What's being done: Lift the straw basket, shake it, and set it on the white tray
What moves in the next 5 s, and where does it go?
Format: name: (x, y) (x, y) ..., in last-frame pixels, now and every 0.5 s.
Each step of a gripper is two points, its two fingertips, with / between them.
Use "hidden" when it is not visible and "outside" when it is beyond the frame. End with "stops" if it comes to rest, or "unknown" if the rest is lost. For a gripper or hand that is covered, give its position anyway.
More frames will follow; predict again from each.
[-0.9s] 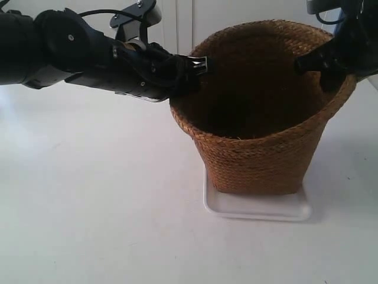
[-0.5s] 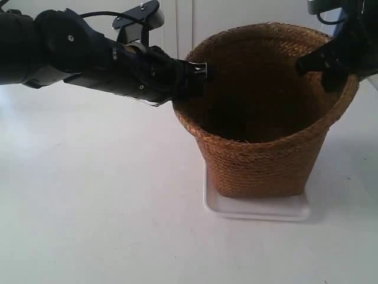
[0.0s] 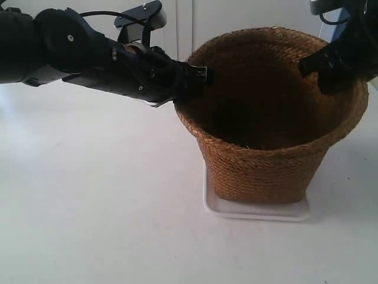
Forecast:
robot's left gripper: (189, 89)/(210, 83) (181, 86)/(216, 78) (177, 66)/(214, 57) (161, 30)/(165, 29) (70, 109)/(73, 110) (71, 116)/(74, 116) (70, 115)/(73, 116) (19, 133)/(22, 134) outside outside outside
robot's right gripper: (321, 89)/(359, 79) (318, 86)/(360, 76) (325, 64)/(370, 53) (372, 22)/outside outside outside stops

